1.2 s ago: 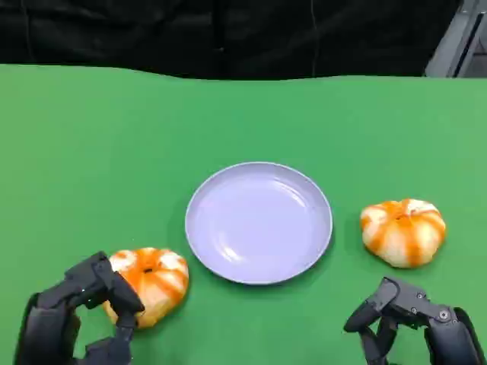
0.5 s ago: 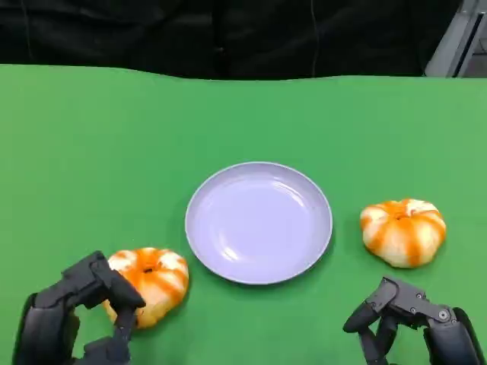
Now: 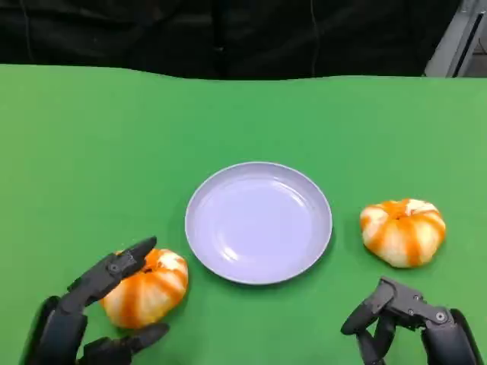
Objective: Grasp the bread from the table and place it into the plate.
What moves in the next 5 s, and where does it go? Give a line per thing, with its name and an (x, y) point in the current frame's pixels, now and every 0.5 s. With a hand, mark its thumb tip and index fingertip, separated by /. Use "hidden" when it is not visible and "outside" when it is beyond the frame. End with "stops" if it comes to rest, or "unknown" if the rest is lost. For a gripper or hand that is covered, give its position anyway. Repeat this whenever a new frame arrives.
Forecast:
orange striped bread roll: (145, 287) (145, 287) (145, 287) (155, 270) (166, 254) (196, 231) (232, 218) (236, 229) (240, 240) (241, 246) (240, 246)
left robot hand: (167, 327)/(156, 239) (161, 350)/(157, 239) (161, 338)/(180, 247) (168, 312)/(192, 242) (176, 286)/(204, 237) (204, 257)/(233, 224) (237, 243)/(262, 204) (232, 257)/(248, 197) (227, 272)/(235, 189) (203, 288)/(211, 213) (151, 307)/(171, 286)
right robot hand: (360, 331)/(341, 331) (355, 336)/(336, 336) (352, 335)/(333, 335) (352, 333)/(333, 334) (351, 332)/(332, 332) (350, 331)/(331, 331) (348, 331)/(329, 331) (348, 333)/(329, 333) (348, 334)/(329, 334) (350, 334)/(331, 335) (354, 334)/(335, 335)

